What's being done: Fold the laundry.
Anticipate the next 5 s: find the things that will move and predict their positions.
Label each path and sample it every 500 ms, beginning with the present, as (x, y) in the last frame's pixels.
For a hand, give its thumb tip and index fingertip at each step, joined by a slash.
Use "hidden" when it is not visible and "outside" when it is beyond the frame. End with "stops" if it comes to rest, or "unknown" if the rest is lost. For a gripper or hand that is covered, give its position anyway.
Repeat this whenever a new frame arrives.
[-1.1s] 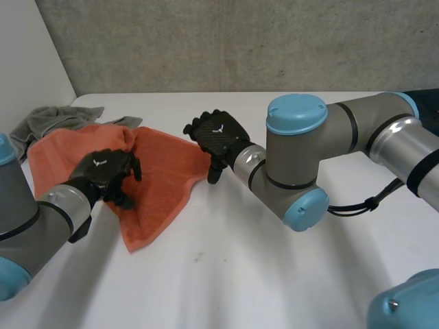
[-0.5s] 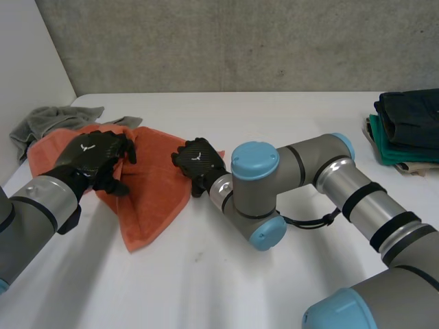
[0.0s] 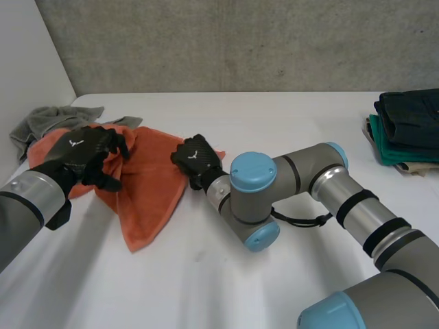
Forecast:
orange towel: (123, 173) (204, 173) (204, 182) (204, 182) (207, 175) (226, 185) (231, 169) (221, 140) (212, 166) (209, 174) (209, 172)
left robot hand: (118, 186)/(126, 157) (115, 177)/(126, 128) (108, 169)/(121, 120) (122, 169)/(142, 132) (133, 165)/(157, 127) (157, 170)/(175, 145) (166, 140)/(175, 125) (153, 110)/(158, 93) (130, 176)/(138, 160) (120, 198)/(134, 169) (112, 194)/(126, 169)
right robot hand: (193, 185)/(180, 169) (328, 134)/(318, 121) (363, 168)/(348, 114) (308, 206)/(297, 169) (280, 164)/(271, 144) (282, 95)/(272, 81) (293, 66)/(285, 51) (302, 78)/(294, 63) (296, 178)/(284, 162) (299, 194)/(288, 178) (303, 187)/(293, 171)

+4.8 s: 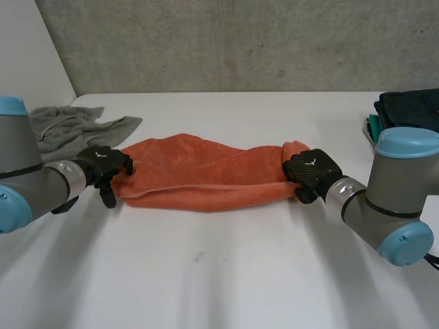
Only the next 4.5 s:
orange towel: (209, 174) (209, 169) (230, 154) (222, 54) (221, 40) (222, 85) (224, 130) (225, 147) (225, 146) (224, 144)
left robot hand: (111, 205)/(129, 173) (112, 178)/(121, 164) (80, 125)/(86, 108) outside outside outside (86, 138)/(89, 125) (86, 139)/(90, 126) (85, 138)/(89, 124) (89, 154)/(94, 140)
right robot hand: (299, 194)/(289, 178) (309, 176)/(300, 160) (359, 115)/(345, 102) (364, 41)/(356, 30) (356, 47)/(349, 33) (338, 106)/(330, 86) (321, 165)/(311, 139) (316, 187)/(307, 158) (319, 174)/(313, 147) (337, 165)/(327, 148)

